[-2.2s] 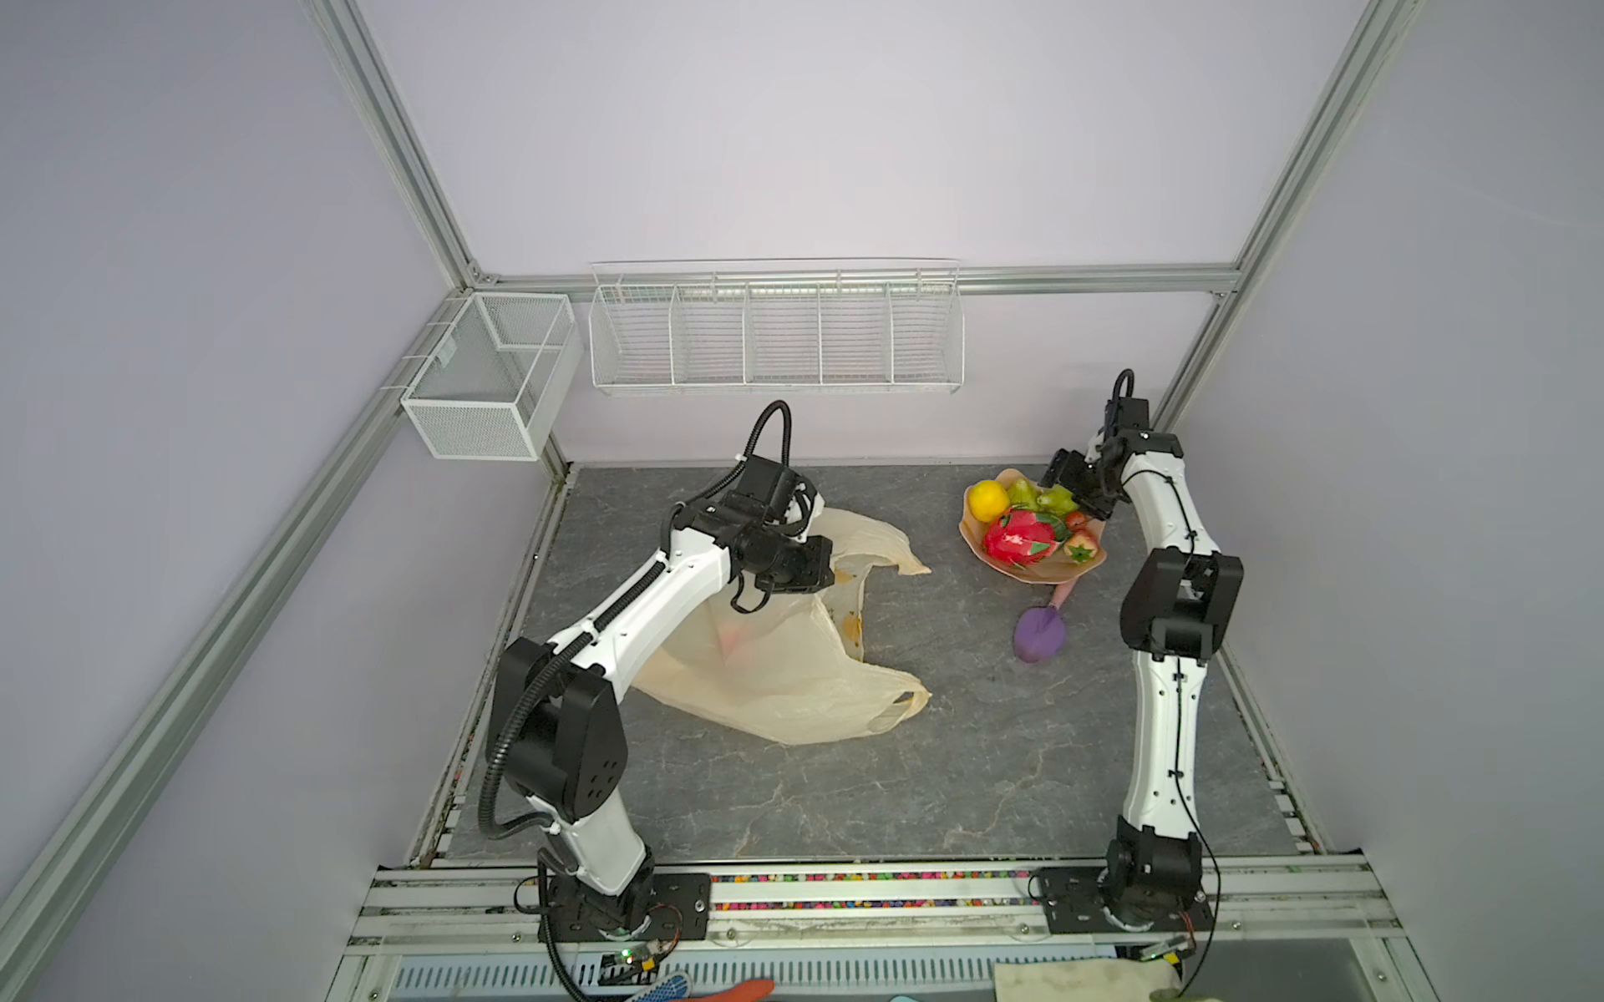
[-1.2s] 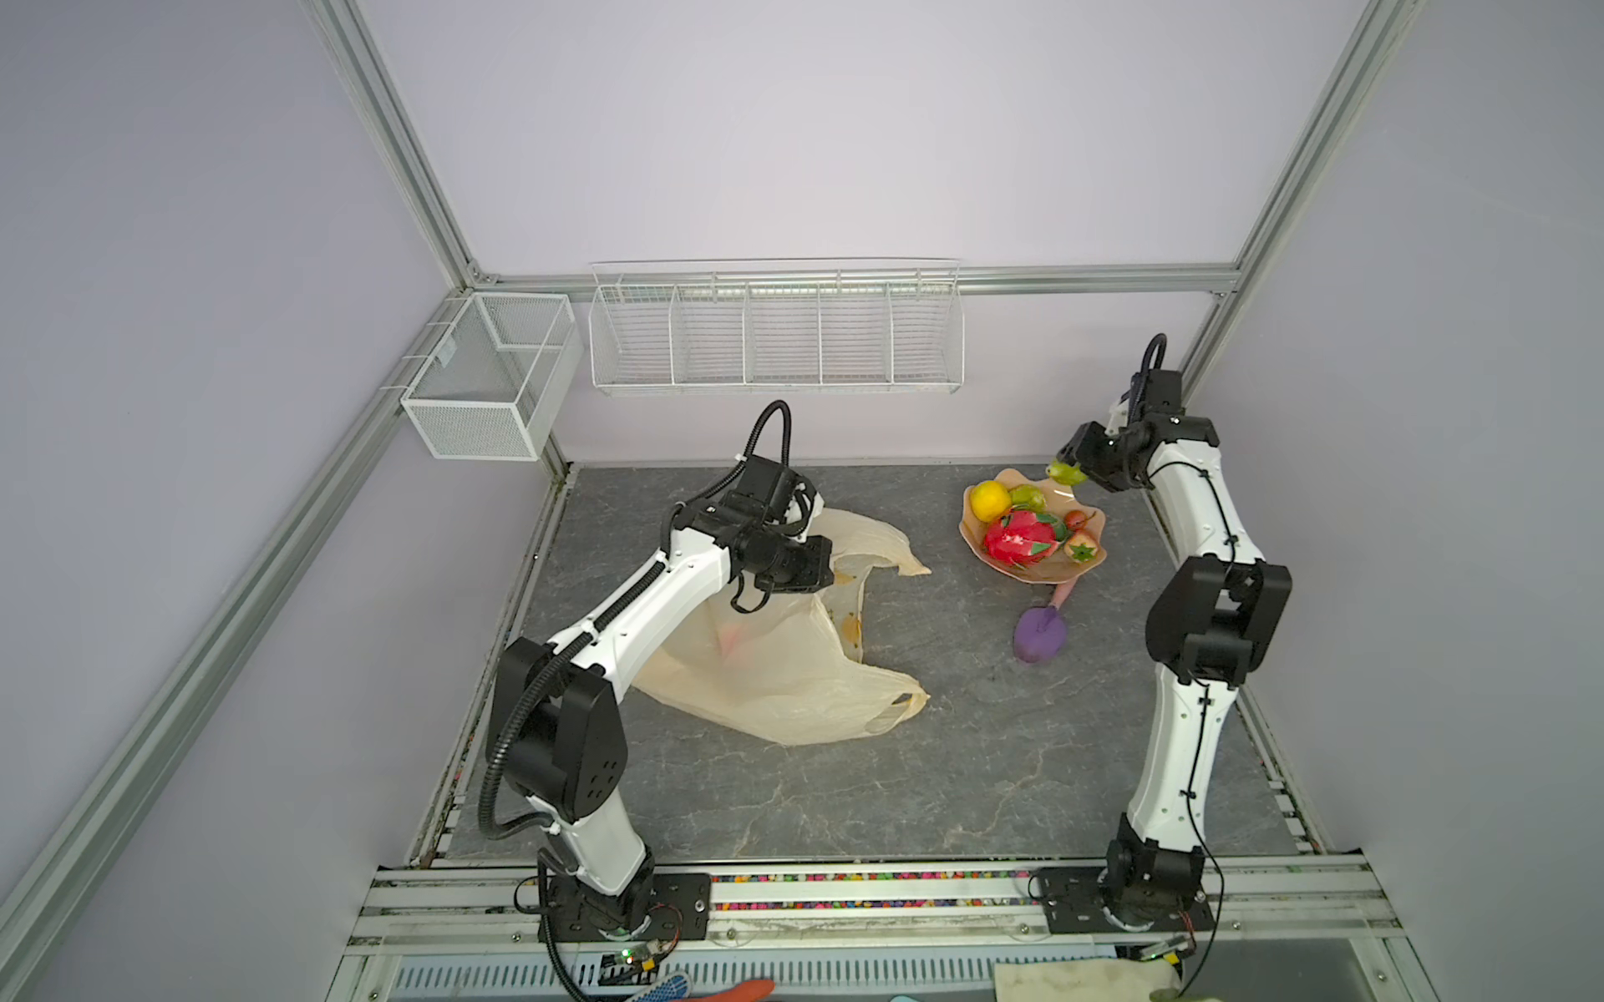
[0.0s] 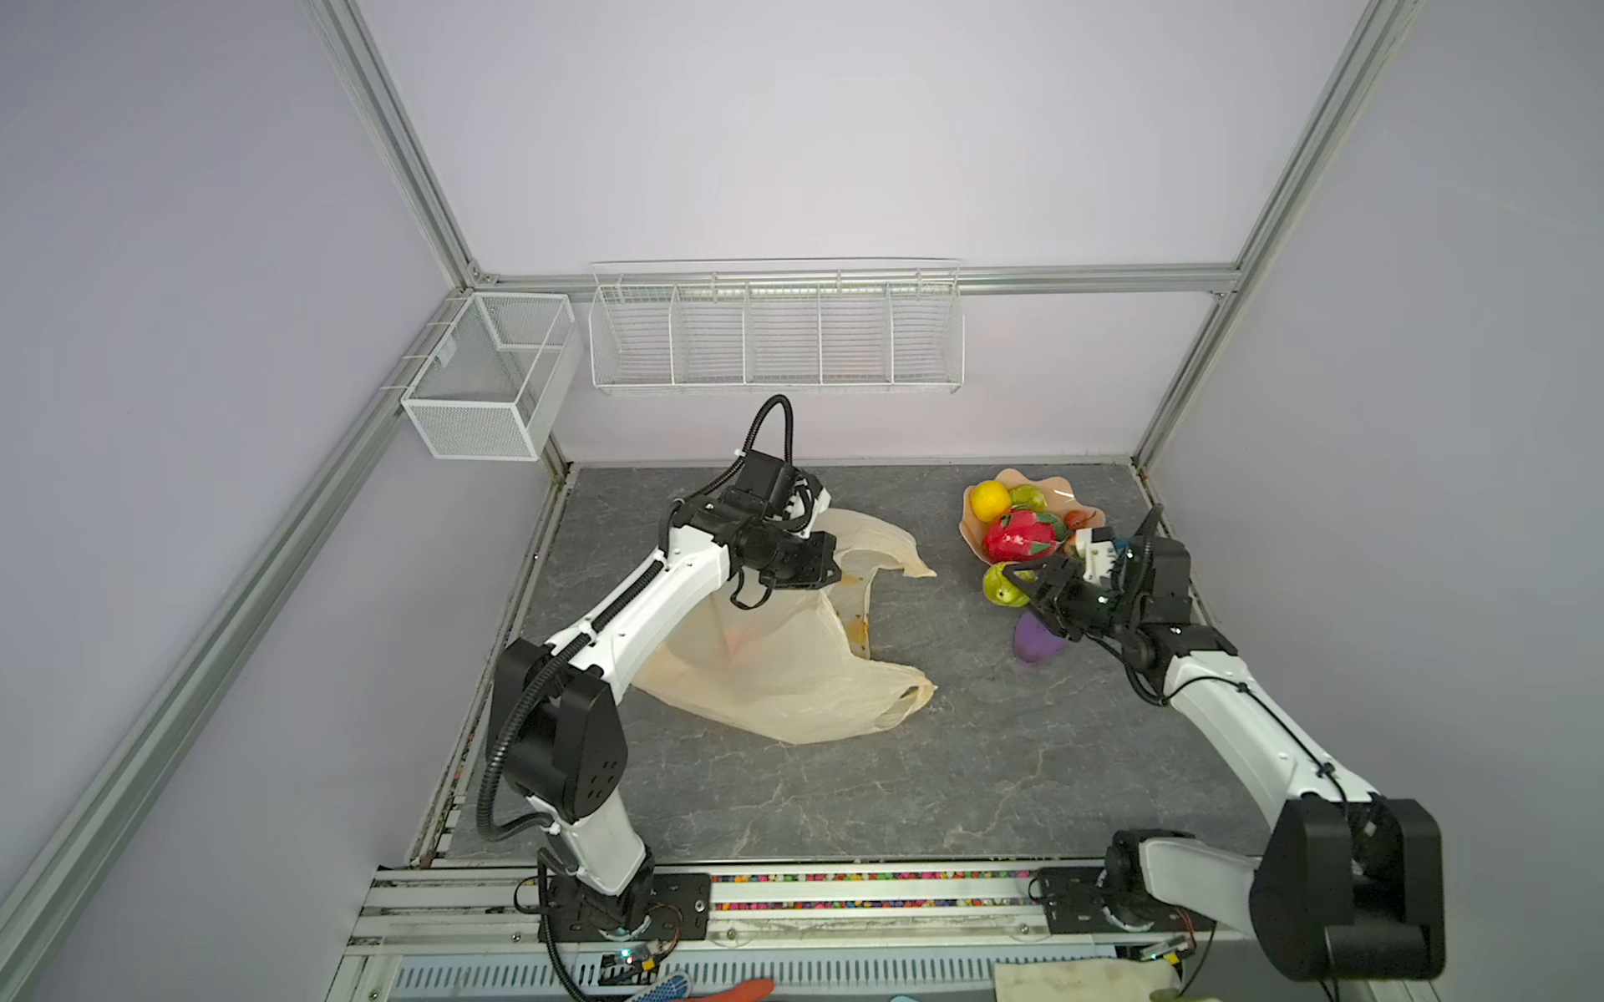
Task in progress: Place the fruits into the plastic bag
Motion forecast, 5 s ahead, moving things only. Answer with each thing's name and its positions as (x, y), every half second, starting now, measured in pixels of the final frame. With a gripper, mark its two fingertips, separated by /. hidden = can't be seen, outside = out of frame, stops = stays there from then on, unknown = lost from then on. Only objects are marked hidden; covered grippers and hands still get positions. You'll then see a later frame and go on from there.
green apple: (1005, 586) (895, 606) hidden hidden hidden hidden hidden hidden hidden hidden hidden
robot's right gripper: (1004, 570)/(1016, 592) (881, 594)/(894, 612) (773, 603)/(785, 621) (763, 610)/(789, 644) (815, 616)/(851, 648) (881, 608)/(927, 631) (953, 546)/(1008, 548) (983, 529)/(1033, 510) (976, 508)/(1019, 488) (972, 516)/(1015, 497) (976, 513)/(1011, 498)

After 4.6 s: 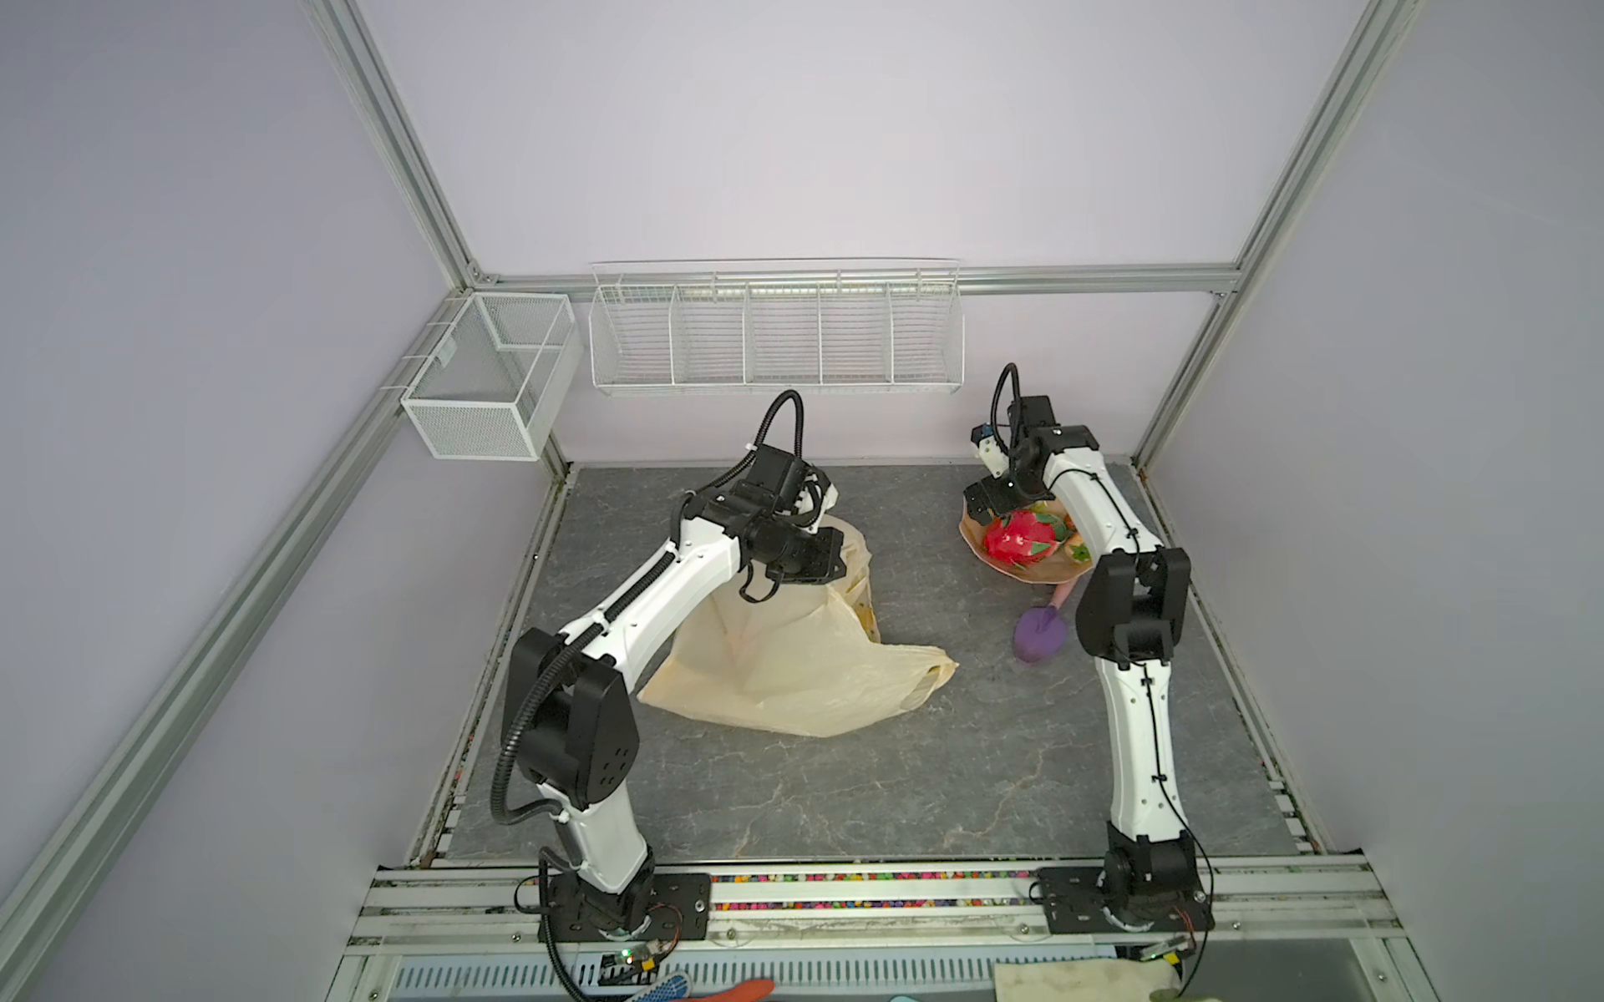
round yellow fruit: hidden hidden hidden hidden (985, 516) (922, 561) (843, 598) (779, 611) hidden hidden hidden
robot's right gripper: (973, 514)/(1017, 494) (978, 512)/(1009, 498) (979, 509)/(1008, 498) (987, 468)/(1019, 460) (972, 511)/(998, 521) (919, 575)/(935, 594) (834, 598)/(847, 618) (760, 603)/(782, 636) (782, 630)/(813, 663) (822, 631)/(854, 660) (879, 620)/(924, 642)

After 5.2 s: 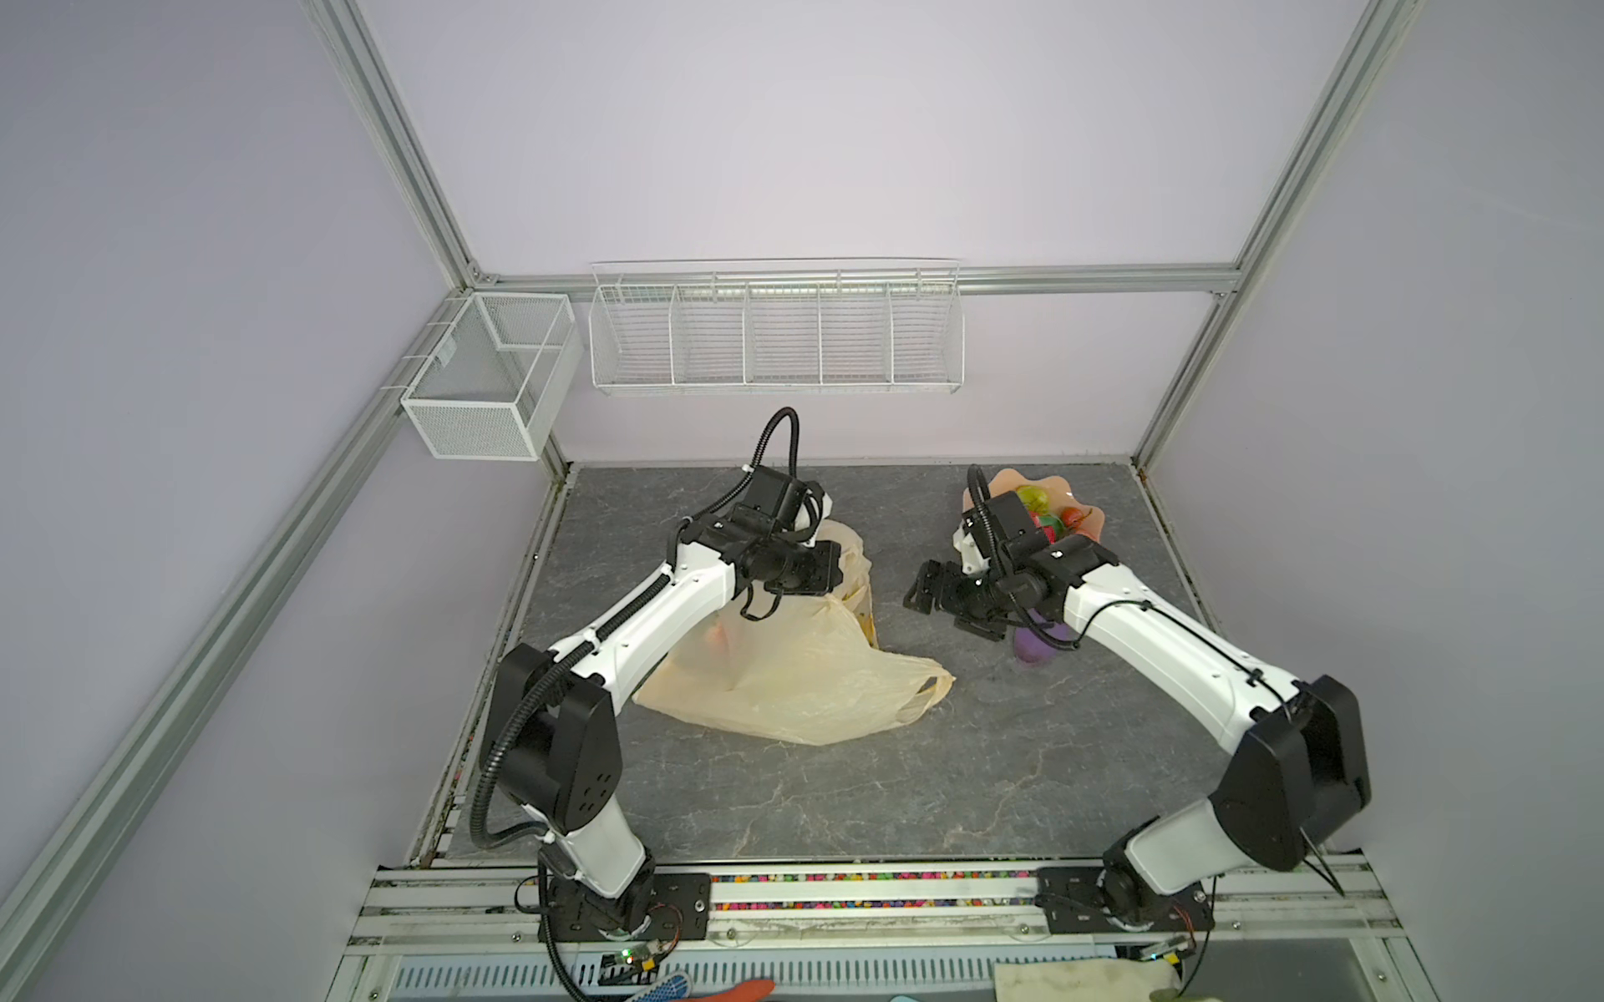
green pear: (1028, 501) (1028, 501) (1028, 501) (1028, 501) (1032, 496) (1038, 490) (1044, 485) (1021, 509) (991, 541) (961, 572) (898, 610)
robot's right gripper: (907, 602)/(956, 621) (1019, 540)/(1079, 559) (1040, 508)/(1085, 523) (1030, 493)/(1067, 507) (1030, 491)/(1059, 504) (1034, 494)/(1052, 502) (1043, 485)/(1056, 490) (1052, 468)/(1063, 474) (1026, 517)/(1032, 524) (985, 572)/(989, 579) (901, 600)/(905, 607)

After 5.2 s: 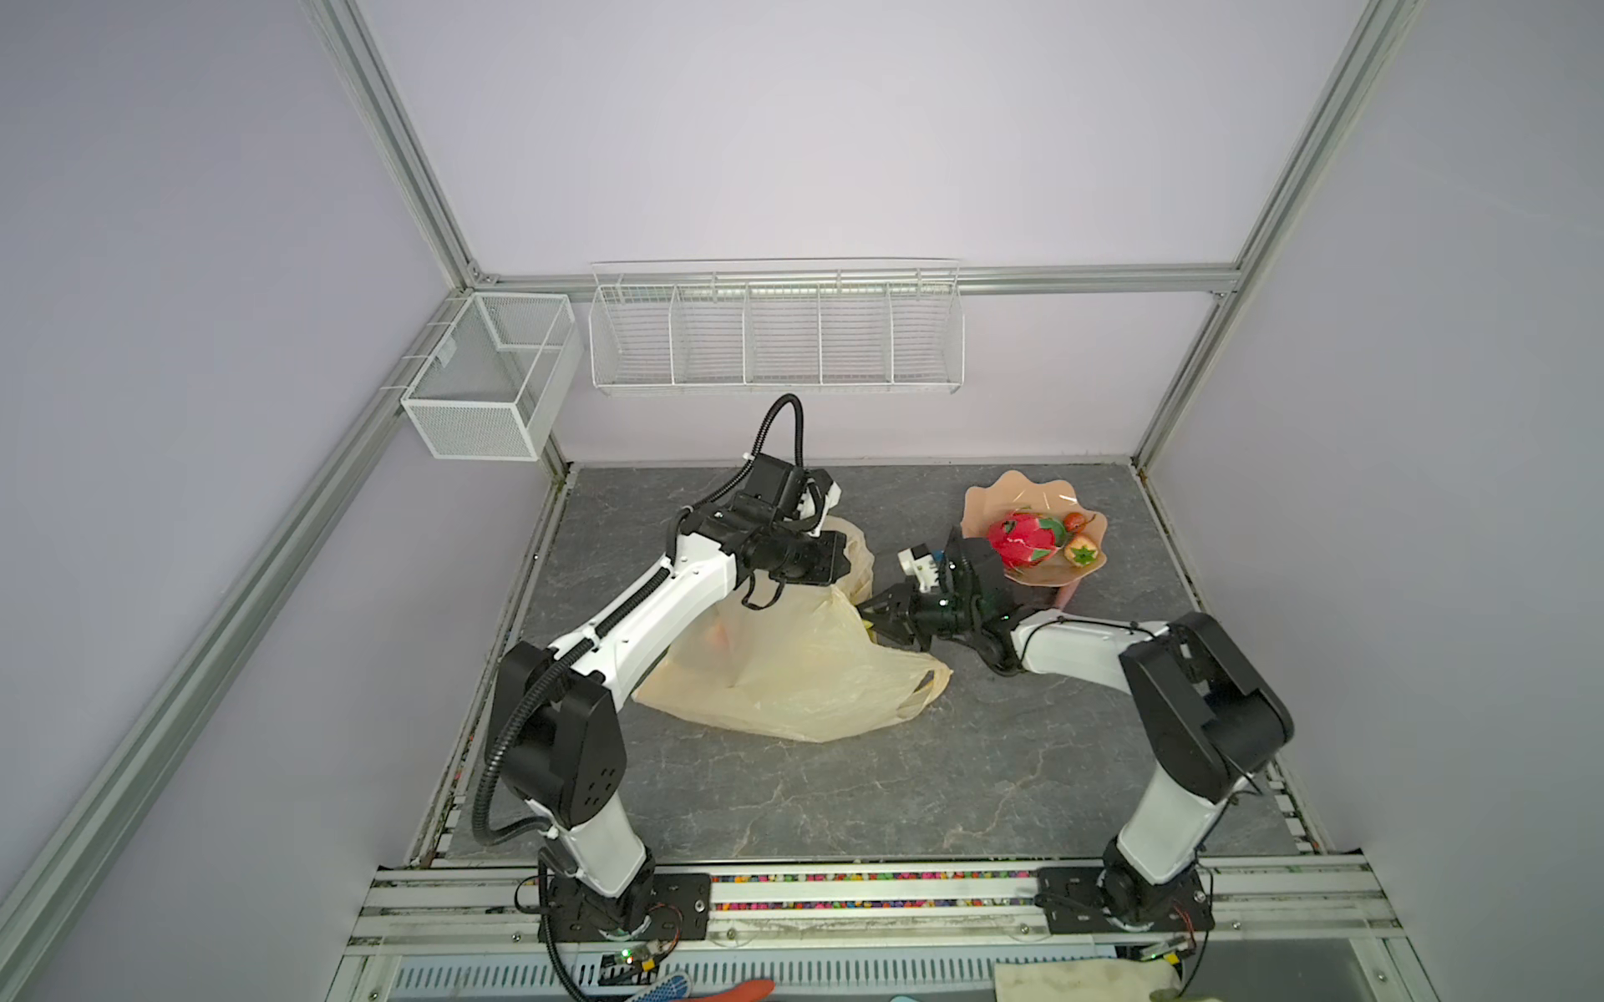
robot's right gripper: (854, 611)/(858, 618) (762, 621)/(766, 629) (755, 611)/(781, 643) (815, 607)/(851, 641) (845, 591)/(886, 616) (875, 592)/(920, 615) (988, 575)/(1041, 601) (1059, 583)/(1127, 595) (1070, 577)/(1129, 568) (1063, 571)/(1114, 560) (1063, 563)/(1102, 552)

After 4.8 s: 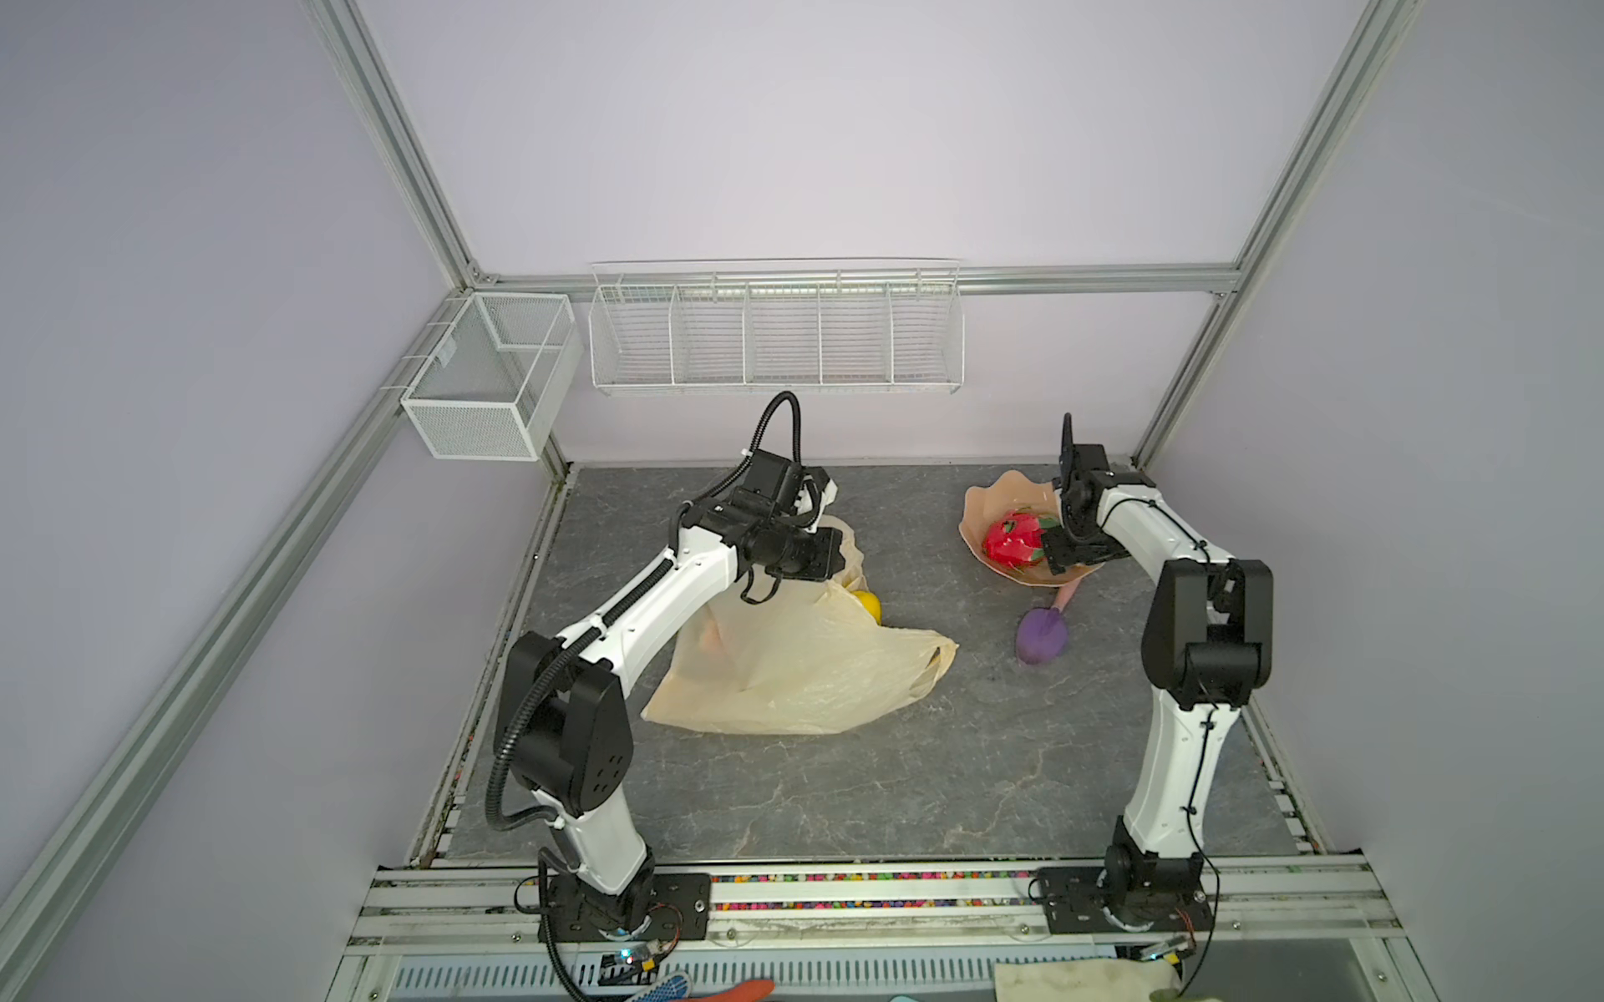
strawberry with green leaves: hidden hidden hidden hidden (1030, 591) (980, 594) hidden hidden hidden hidden hidden
robot's right gripper: (1062, 566)/(1107, 554) (1066, 563)/(1097, 554) (1071, 562)/(1096, 555) (1067, 585)/(1094, 580) (1025, 608)/(1050, 609) (973, 605)/(990, 607) (879, 619)/(893, 620) (796, 641)/(806, 646) (774, 632)/(791, 649) (829, 632)/(856, 646) (912, 616)/(953, 630)

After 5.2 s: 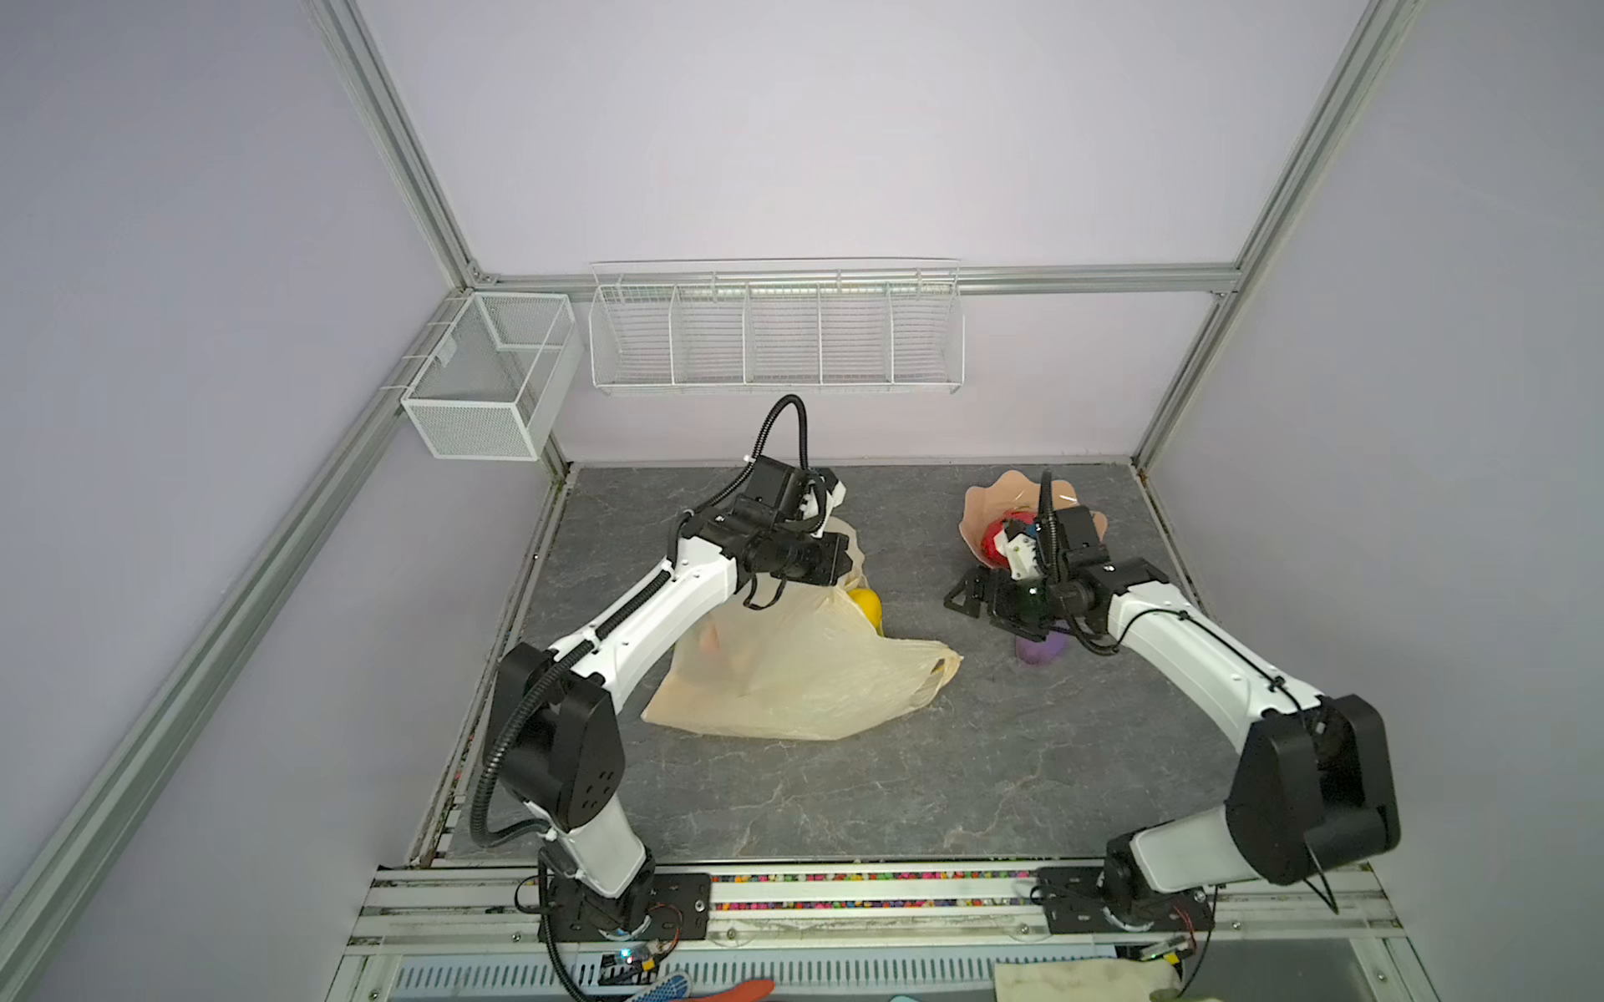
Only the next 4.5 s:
small red-orange fruit: hidden hidden (1075, 521) (1075, 521) (1075, 521) (1073, 521) (1081, 519) (1065, 526) (1026, 543) (930, 576)
robot's right gripper: (945, 603)/(990, 620) (1040, 545)/(1080, 583) (1075, 512)/(1100, 546) (1072, 511)/(1091, 541) (1070, 509)/(1084, 535) (1065, 511)/(1074, 528) (1072, 513)/(1082, 530) (1072, 520)/(1083, 536) (1024, 542)/(1032, 553) (929, 573)/(936, 581)

